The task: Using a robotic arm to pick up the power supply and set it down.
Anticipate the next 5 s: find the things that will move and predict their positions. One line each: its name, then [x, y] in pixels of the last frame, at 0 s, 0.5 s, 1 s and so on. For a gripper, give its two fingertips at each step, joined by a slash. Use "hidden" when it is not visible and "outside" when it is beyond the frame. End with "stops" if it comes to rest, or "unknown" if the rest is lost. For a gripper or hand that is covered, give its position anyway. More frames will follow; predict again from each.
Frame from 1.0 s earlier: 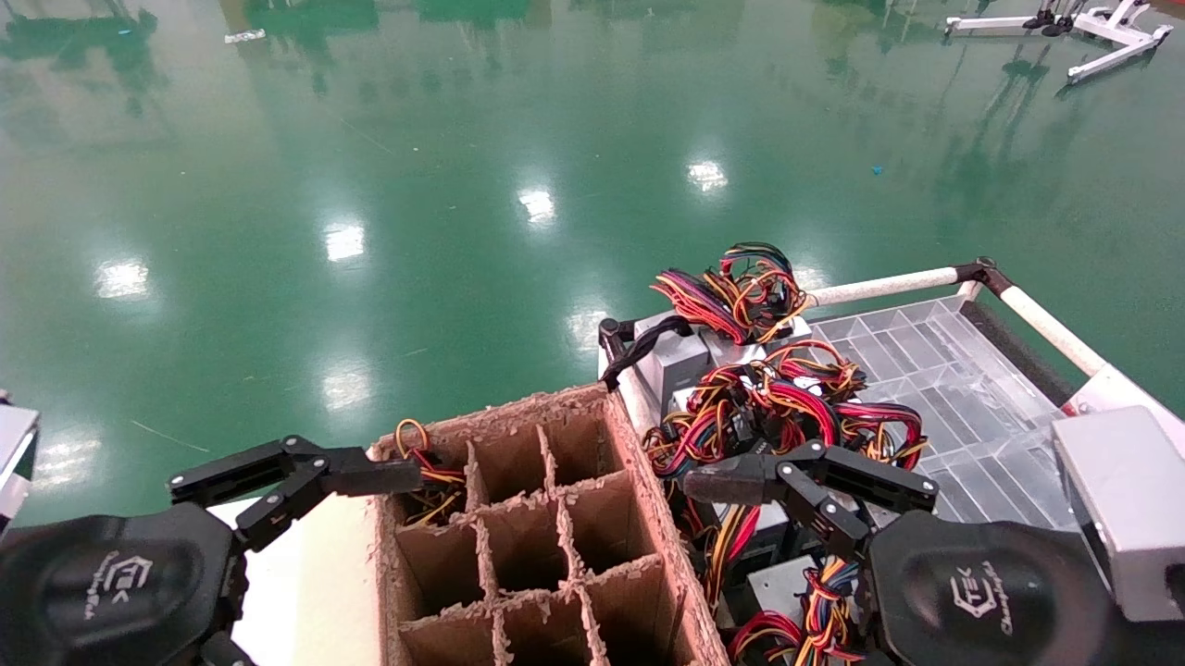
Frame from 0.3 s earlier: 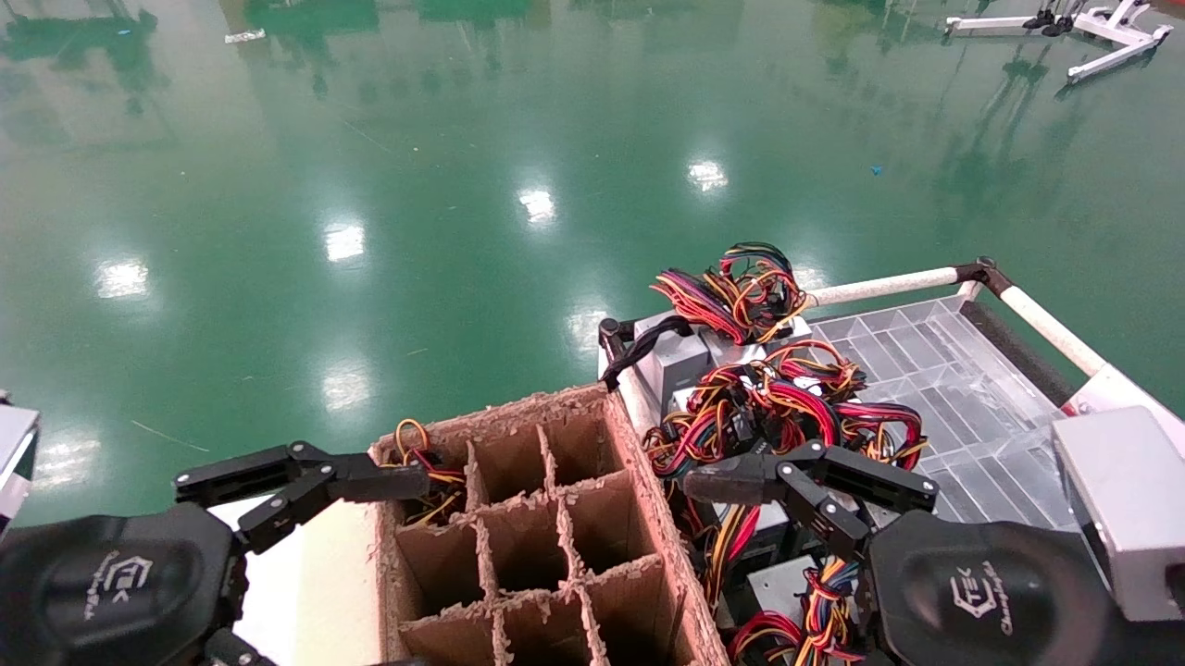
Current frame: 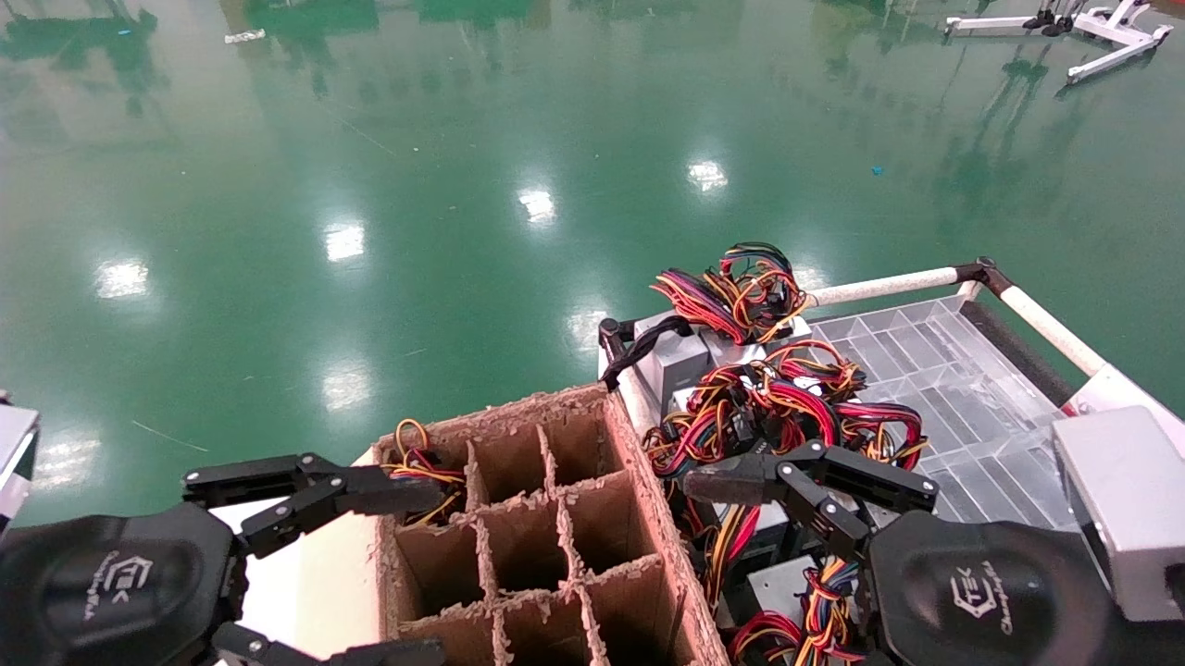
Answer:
grey power supply with coloured cables: [435, 505] [435, 505] [435, 505] [435, 505] [435, 505] [435, 505] [435, 505] [433, 501] [430, 474] [473, 340] [659, 248]
robot's left gripper: [425, 657]/[431, 482] [446, 609]/[448, 512] [454, 569]/[454, 544] [455, 562]/[455, 551] [455, 563]/[455, 550] [452, 584]/[453, 532] [435, 636]/[439, 494] outside/[424, 474] outside/[420, 470] stops
robot's right gripper: outside/[700, 517] [627, 593]/[650, 465] [479, 520]/[511, 429] [430, 519]/[459, 433] [424, 515]/[456, 436] [405, 519]/[438, 449] [403, 509]/[425, 466] [411, 484]/[419, 471] [408, 427]/[412, 423] [432, 253]/[436, 251] [630, 80]/[632, 78]

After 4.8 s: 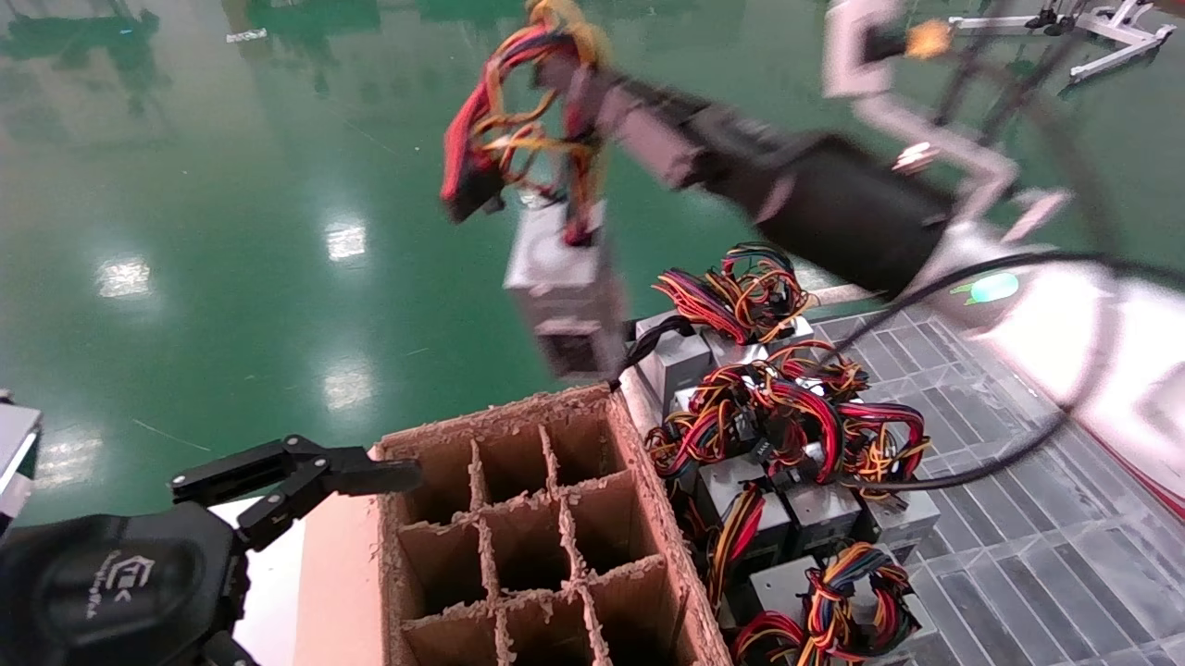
grey power supply with coloured cables: [554, 229] [817, 276] [889, 373] [961, 470] [1014, 551] [989, 568] [971, 583] [974, 592] [973, 598] [954, 594] [946, 594]
robot's right gripper: [530, 130]/[533, 128] [802, 70]/[804, 67] [1080, 101]/[1083, 97] [1151, 267]/[1154, 263] [1059, 414]/[1061, 410] [980, 455]/[982, 451] [995, 477]/[996, 474] [1054, 510]/[1056, 507] [1028, 507]/[1030, 505] [1019, 504]/[1024, 497] [1020, 484]/[1035, 462]

